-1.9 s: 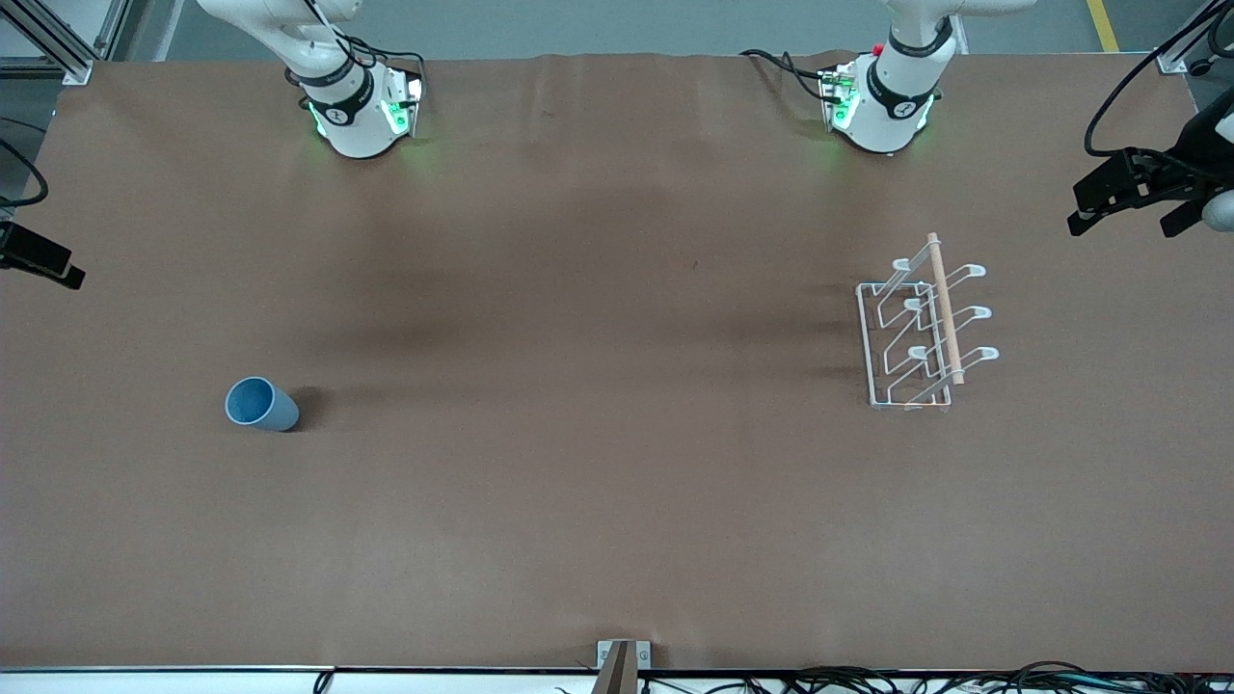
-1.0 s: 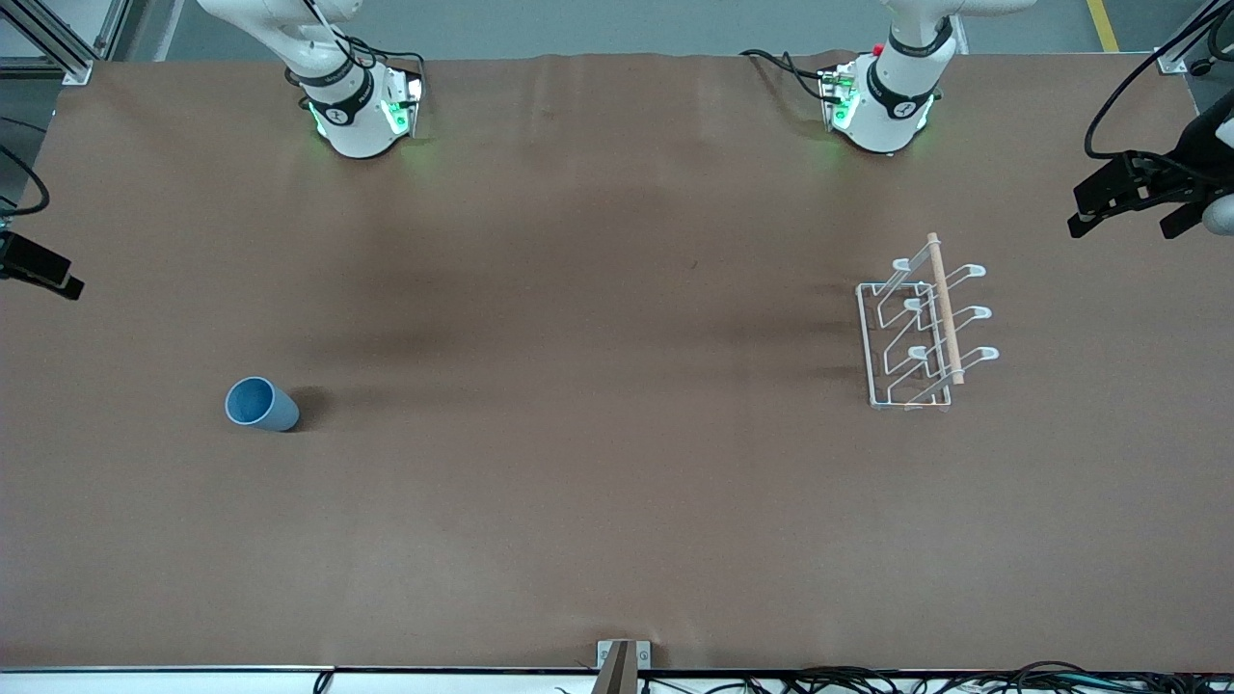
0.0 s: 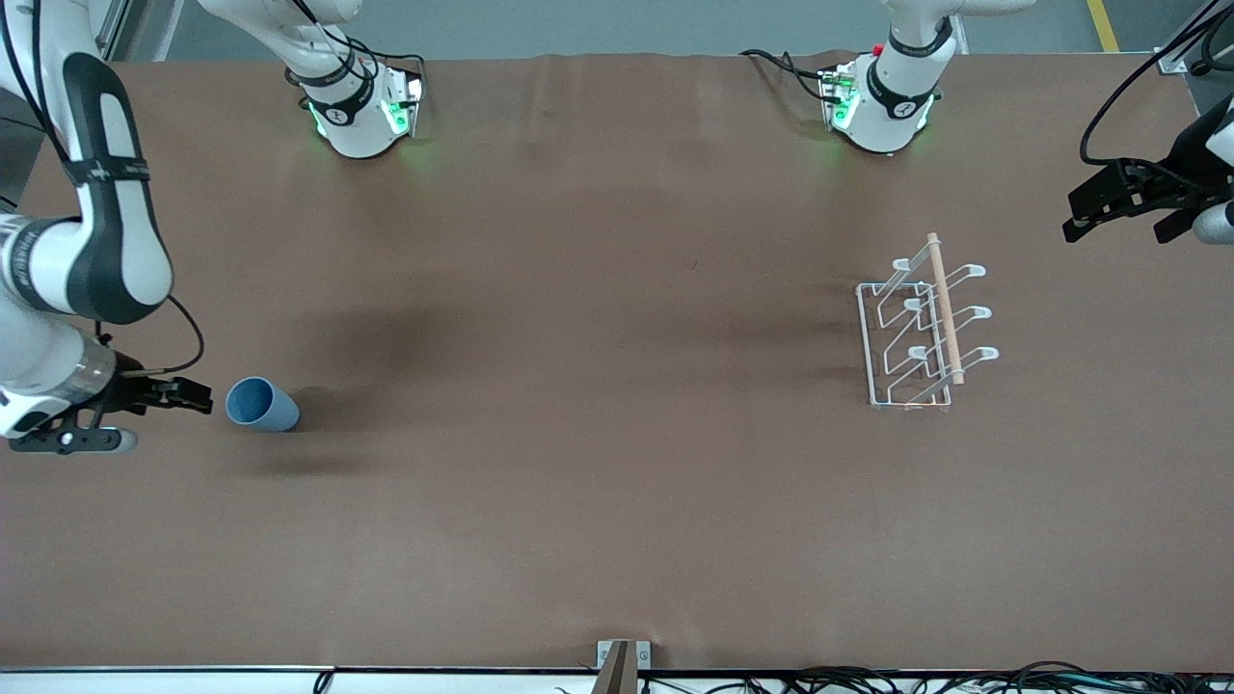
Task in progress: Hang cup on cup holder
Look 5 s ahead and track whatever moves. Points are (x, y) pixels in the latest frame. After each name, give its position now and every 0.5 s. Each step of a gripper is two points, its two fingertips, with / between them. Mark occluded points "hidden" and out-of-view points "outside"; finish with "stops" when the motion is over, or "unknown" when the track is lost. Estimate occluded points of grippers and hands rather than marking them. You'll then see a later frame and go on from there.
blue cup: (260, 405) (264, 405) (264, 405) (264, 405) (279, 397) (317, 380) (463, 328) (571, 272) (603, 240) (615, 230) (622, 226)
robot's left gripper: (1070, 235)/(1155, 236) (1068, 237)/(1153, 238) (1067, 239)/(1151, 239) (1065, 241)/(1149, 241) (1065, 242)/(1148, 242) (1064, 243)/(1147, 243) (1062, 242)/(1146, 246) (989, 220)/(1066, 263) (823, 188)/(867, 251) (684, 163)/(705, 229) (643, 179)/(659, 244)
robot's right gripper: (144, 408)/(204, 407) (188, 413)/(243, 410) (205, 410)/(255, 407) (233, 410)/(242, 410) (238, 404)/(241, 403) (290, 384)/(292, 384) (447, 332)/(448, 332) (557, 276)/(558, 275) (593, 239)/(593, 239) (605, 228)/(606, 228) (606, 229)/(606, 228)

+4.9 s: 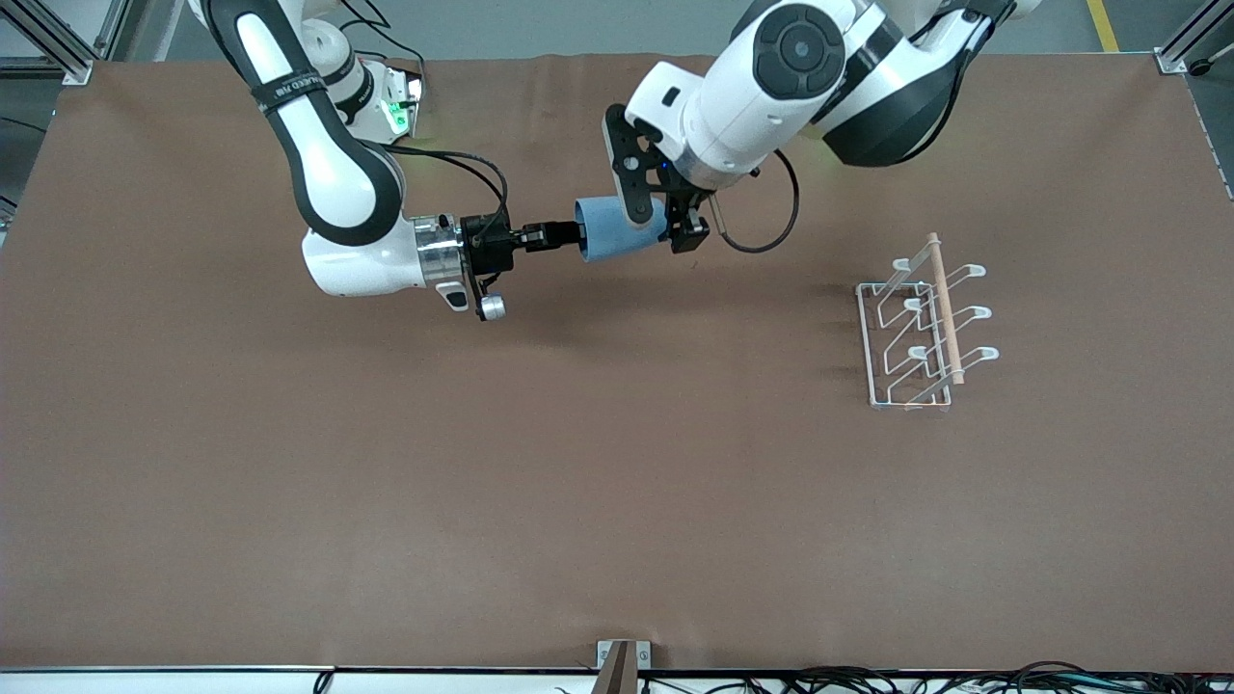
blue cup: (621, 226) (625, 225) (625, 224) (655, 223) (692, 221) (778, 220) (871, 253) (922, 305) (939, 341) (935, 345) (928, 350)
robot's left gripper: (647, 170)/(663, 235) (609, 192)/(624, 256) (604, 196)/(617, 256) (617, 196)/(627, 248) (676, 198)/(694, 246) (772, 214)/(790, 257) (860, 243)/(874, 288) (919, 294)/(927, 341) (943, 322)/(944, 370) (944, 326)/(944, 373) (939, 332)/(941, 378)
robot's right gripper: (605, 228)/(606, 228) (610, 228)/(611, 227) (611, 225)/(611, 225) (607, 229)/(613, 227) (574, 250)/(587, 246) (424, 313)/(454, 309) (231, 350)/(287, 354) (53, 317)/(128, 328) outside/(59, 277) outside/(74, 277) (5, 262)/(81, 275)

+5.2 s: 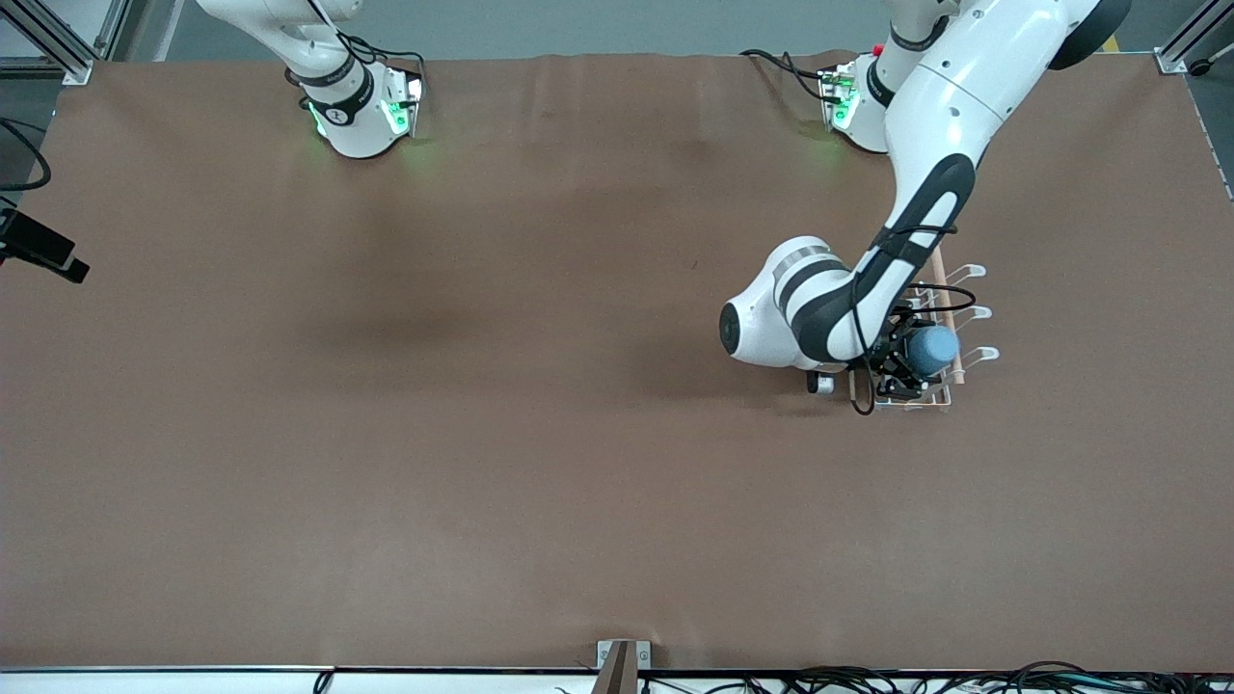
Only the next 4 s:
blue cup: (925, 351) (910, 357) (900, 360) stops
robot's left gripper: (934, 328)/(940, 378) (935, 334)/(950, 388) (914, 337)/(963, 372) (944, 350)/(1017, 359) (998, 318)/(1075, 314) (1052, 230)/(1131, 225) (1078, 248)/(1164, 242) (1059, 248)/(1144, 243) (1068, 255)/(1153, 248)

